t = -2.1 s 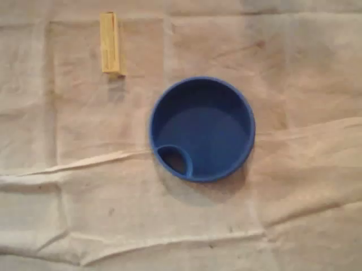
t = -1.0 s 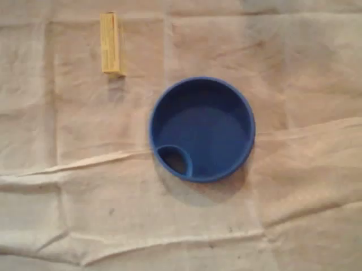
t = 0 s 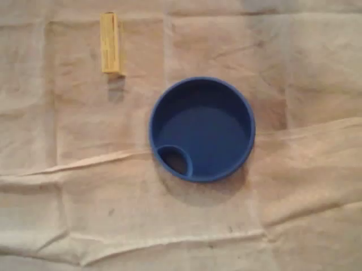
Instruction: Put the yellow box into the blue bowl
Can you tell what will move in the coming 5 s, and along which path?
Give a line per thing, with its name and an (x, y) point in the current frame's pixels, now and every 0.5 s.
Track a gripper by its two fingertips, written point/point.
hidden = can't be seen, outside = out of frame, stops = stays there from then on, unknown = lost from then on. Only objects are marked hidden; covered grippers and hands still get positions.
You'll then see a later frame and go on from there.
black robot gripper: outside outside outside outside (101, 2)/(122, 1) (92, 9)/(136, 6) (92, 16)/(133, 16) (92, 23)/(129, 25) (92, 25)/(129, 26) (95, 27)/(128, 31) (99, 30)/(119, 33)

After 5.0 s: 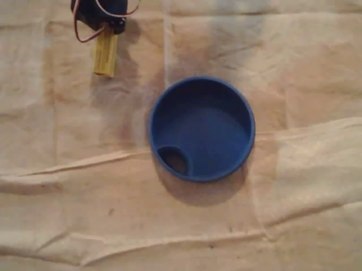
yellow box: (107, 46) (107, 40) (109, 30) (129, 40) (176, 70) (195, 91) (193, 106) (208, 116) (211, 114) stops
black robot gripper: (100, 30)/(118, 33) (100, 23)/(119, 26) (105, 11)/(124, 15) (131, 18)/(150, 25) (183, 45)/(202, 56) (205, 67)/(223, 81) (208, 86)/(223, 100) (204, 98)/(232, 116) (208, 91)/(225, 103) (210, 68)/(221, 72) outside

